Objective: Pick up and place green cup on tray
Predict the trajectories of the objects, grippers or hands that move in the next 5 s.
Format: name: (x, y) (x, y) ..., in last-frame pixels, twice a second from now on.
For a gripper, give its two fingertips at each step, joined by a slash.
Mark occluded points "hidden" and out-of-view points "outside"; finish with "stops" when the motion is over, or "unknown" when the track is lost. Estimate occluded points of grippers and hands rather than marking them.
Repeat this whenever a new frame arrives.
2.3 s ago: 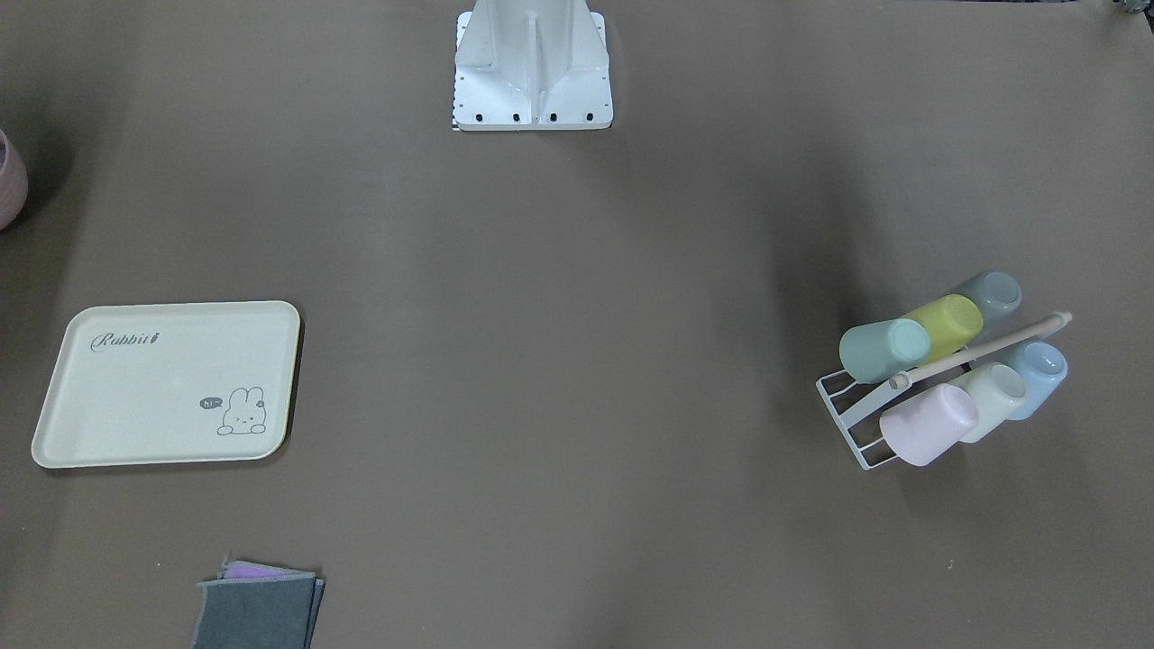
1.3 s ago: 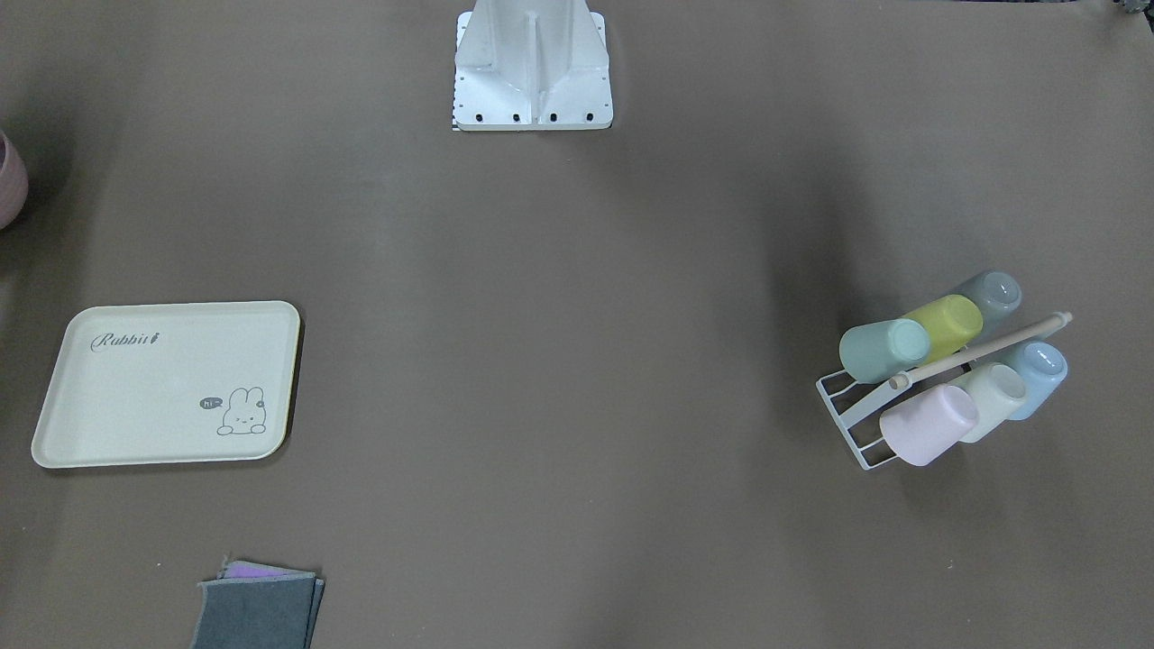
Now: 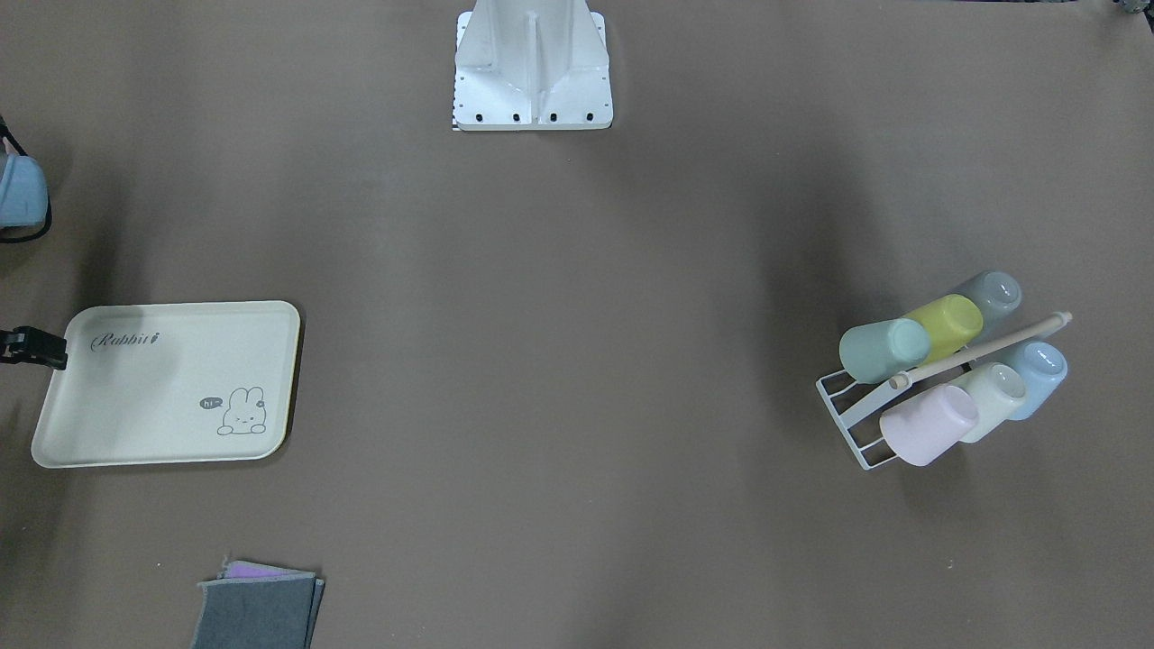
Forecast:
white rabbit tray: (168, 384) (168, 384) (168, 384) (168, 384) (167, 384) (163, 384) (164, 383) (166, 382) (168, 381) (226, 375) (341, 362)
robot's left gripper: outside outside outside outside (1100, 197)/(1026, 186) (935, 201)/(860, 183) (876, 219)/(813, 182) (835, 225)/(803, 188) (833, 242)/(841, 207) (817, 271)/(844, 238) (819, 303)/(855, 269)
robot's right gripper: (71, 361)/outside (68, 360)/(1, 362) (65, 367)/(8, 369) (70, 376)/(19, 379) (76, 379)/(32, 382) (68, 380)/(48, 381) (65, 380)/(55, 380) (62, 379)/(58, 379) (60, 377)/(56, 377) (66, 372)/(63, 373) (155, 379)/(152, 380)

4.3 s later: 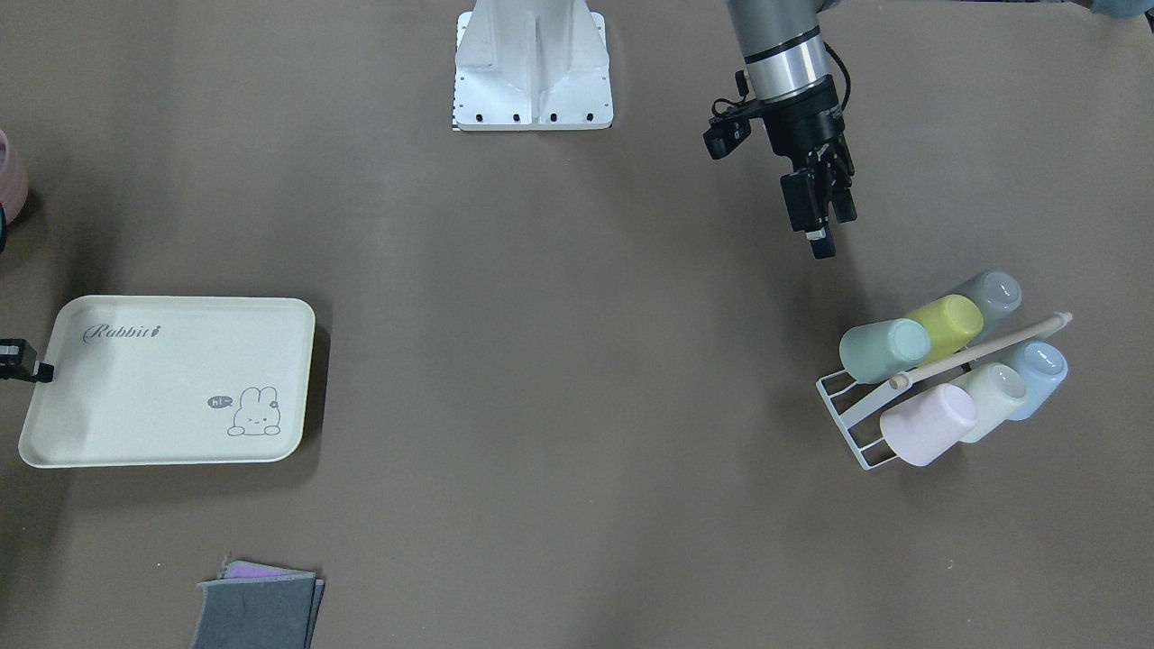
white rabbit tray: (170, 380) (285, 368) (401, 356) (507, 342) (565, 316) (611, 294) (598, 298) (585, 301) stops
robot's left gripper: (827, 256)/(847, 222) (814, 288)/(847, 255) (827, 314)/(865, 280) (839, 323)/(881, 288) (846, 336)/(890, 300) (858, 346)/(900, 309) (859, 356)/(901, 318) (855, 364)/(898, 326) (868, 370)/(913, 331) stops
robot's right gripper: (59, 373)/(56, 373) (90, 380)/(87, 380) (247, 370)/(243, 371) (390, 336)/(386, 337) (479, 300)/(476, 301) (499, 288)/(496, 288) (484, 290)/(481, 291) (477, 294)/(474, 295) (475, 308)/(436, 311) (395, 317)/(336, 325) (261, 297)/(204, 314)

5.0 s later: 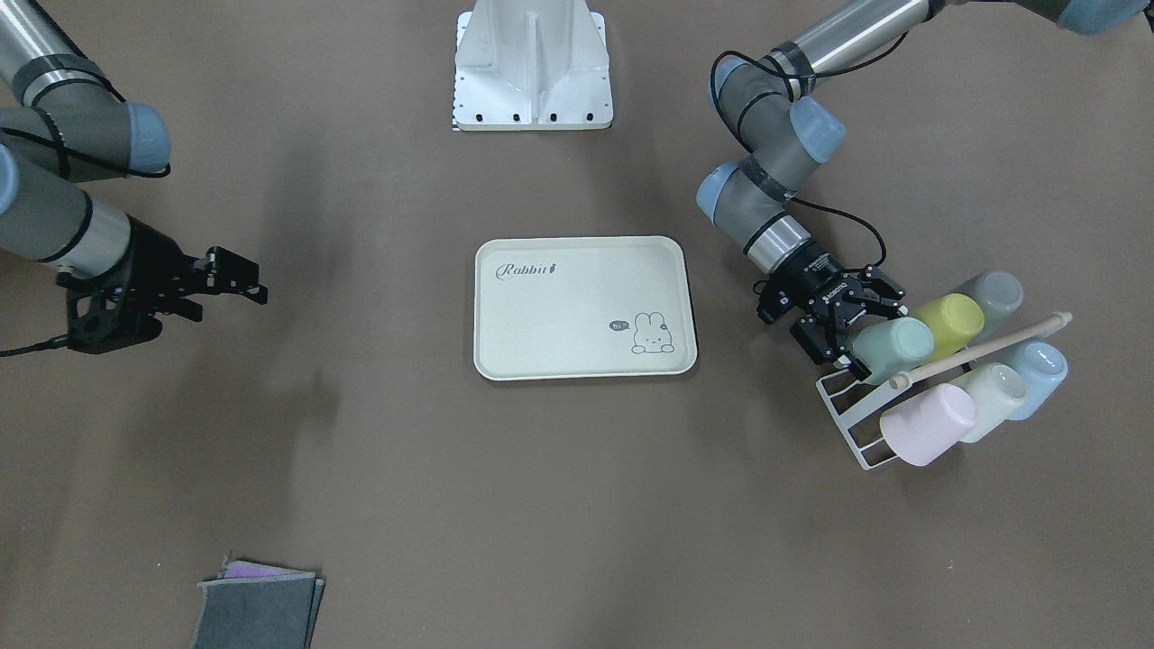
green cup: (891, 348) (892, 348) (894, 348) (914, 335) (947, 301) (914, 275) (801, 273) (687, 271) (614, 284) (587, 294) (580, 290)
robot's left gripper: (868, 374)/(912, 335) (864, 378)/(908, 340) (872, 379)/(912, 344) (895, 366)/(929, 338) (932, 326)/(973, 297) (940, 296)/(966, 287) (839, 297)/(826, 306) (693, 300)/(657, 282) (618, 309)/(585, 276) (585, 318)/(556, 283) (576, 308)/(550, 274)
robot's right gripper: (271, 297)/(213, 313) (132, 305)/(71, 322) outside outside outside outside outside outside stops

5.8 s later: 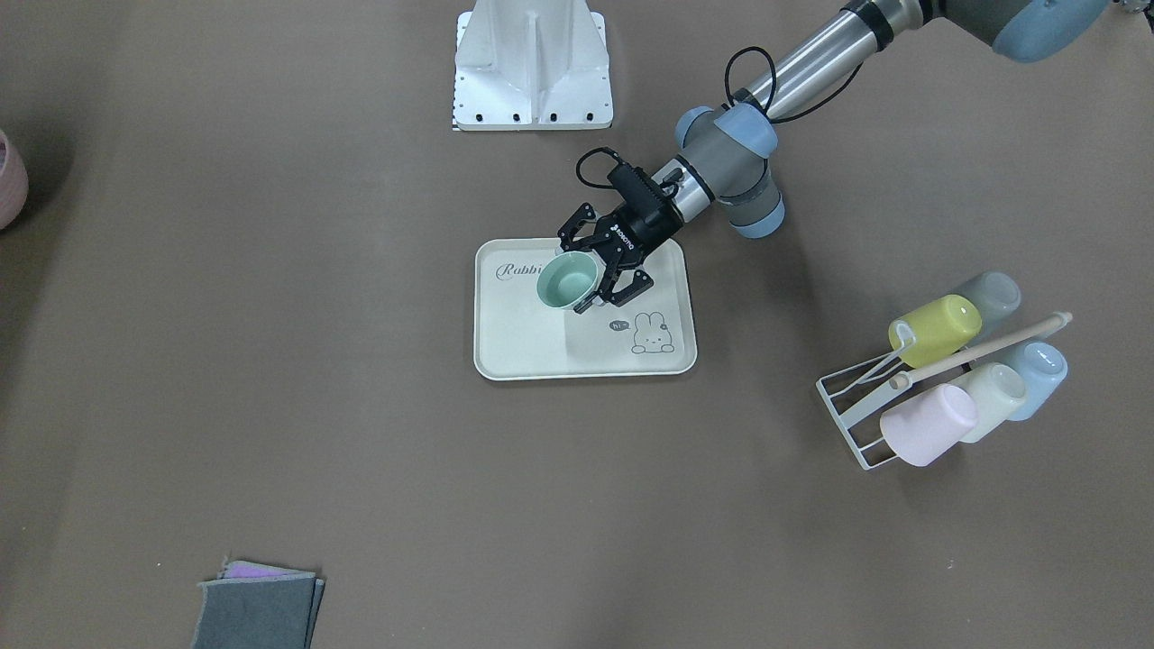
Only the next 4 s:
robot's left gripper: (574, 308)/(548, 274) (580, 307)/(547, 264) (579, 300)/(543, 252) (581, 311)/(537, 261) (682, 408)/(614, 368) (940, 463)/(848, 433) (1111, 390)/(1035, 384) outside outside

